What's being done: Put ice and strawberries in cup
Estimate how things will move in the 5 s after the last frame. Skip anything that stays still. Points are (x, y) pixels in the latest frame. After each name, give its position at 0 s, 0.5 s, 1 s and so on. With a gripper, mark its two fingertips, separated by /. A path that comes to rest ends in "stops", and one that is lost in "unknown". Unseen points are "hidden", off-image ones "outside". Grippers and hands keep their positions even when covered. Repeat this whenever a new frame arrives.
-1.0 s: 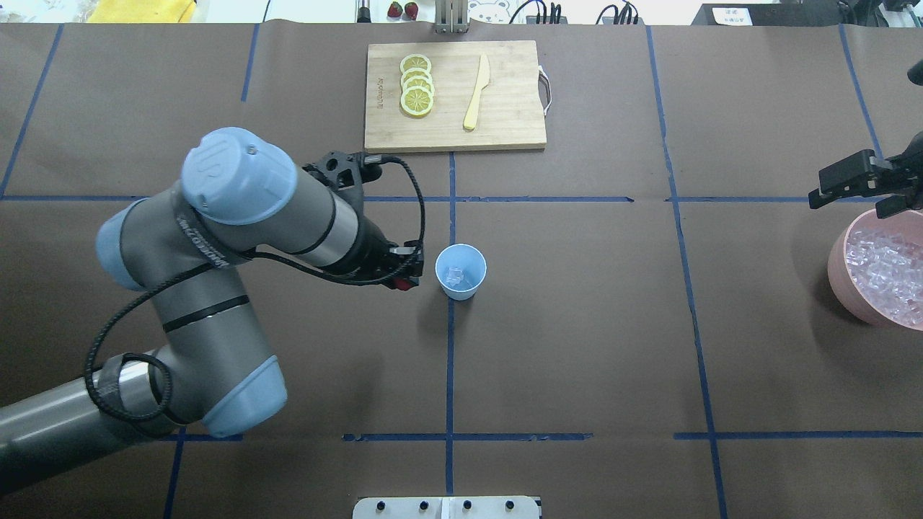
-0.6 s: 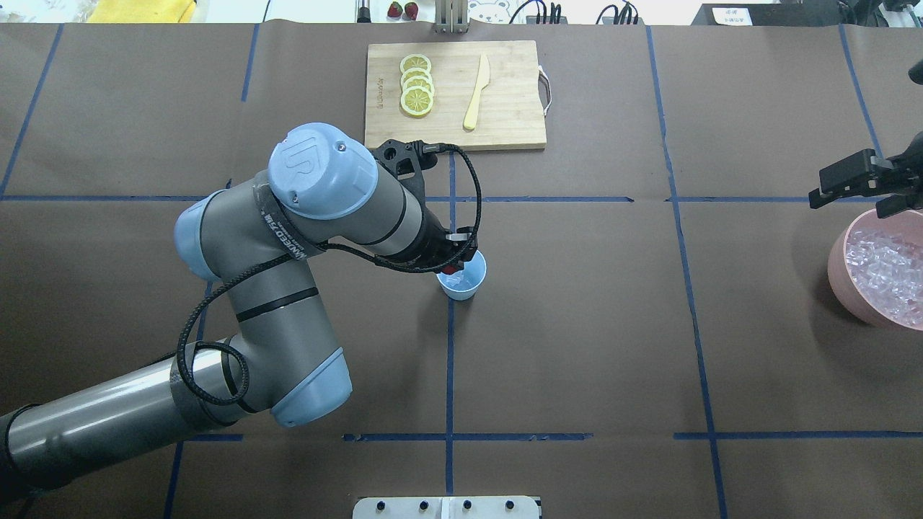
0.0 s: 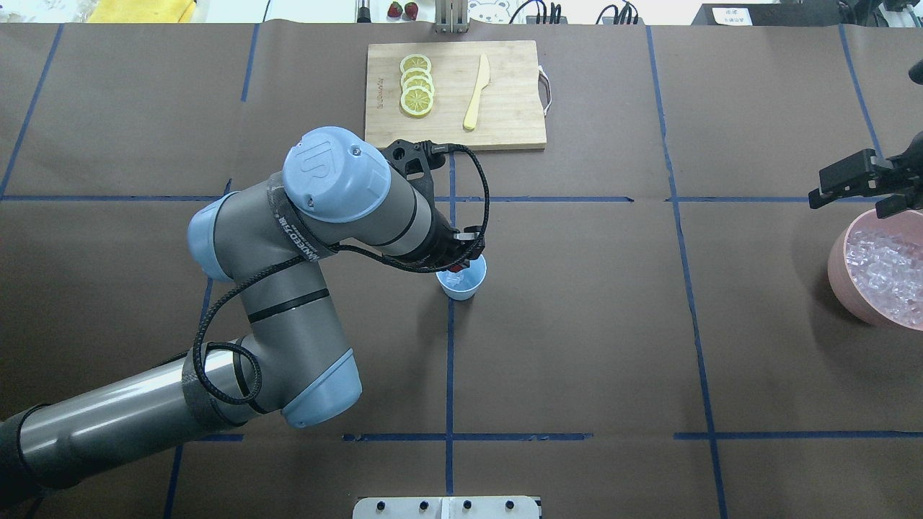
red strawberry: (460, 264) (459, 271) (459, 279) stops
left gripper: (469, 262)/(451, 262) (425, 250)/(394, 250) (381, 238)/(337, 238) (257, 215)/(206, 213) (40, 174)/(0, 174) outside outside outside outside outside outside
right gripper: (812, 202)/(880, 212) (846, 196)/(897, 205) (880, 189)/(914, 198) outside outside outside outside outside outside outside outside

